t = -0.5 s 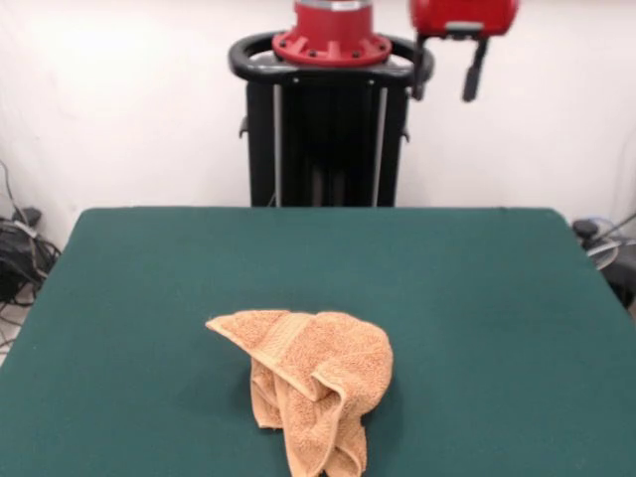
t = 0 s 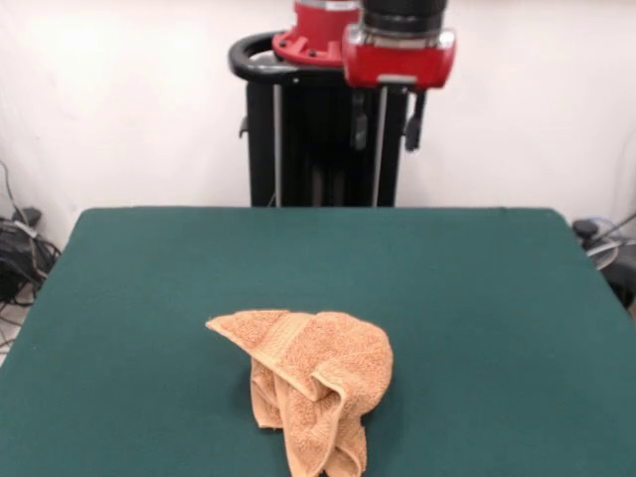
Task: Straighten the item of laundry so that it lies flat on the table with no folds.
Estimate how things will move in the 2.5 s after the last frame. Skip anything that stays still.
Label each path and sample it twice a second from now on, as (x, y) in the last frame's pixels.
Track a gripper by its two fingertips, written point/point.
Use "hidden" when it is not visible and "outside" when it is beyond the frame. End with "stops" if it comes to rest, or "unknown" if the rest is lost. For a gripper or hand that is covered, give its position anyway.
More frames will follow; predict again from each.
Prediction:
gripper: (410, 141)/(373, 140) (393, 185)/(357, 185) (387, 223)/(354, 224) (375, 250)/(344, 252) (371, 240)/(338, 242) (391, 193)/(355, 196)

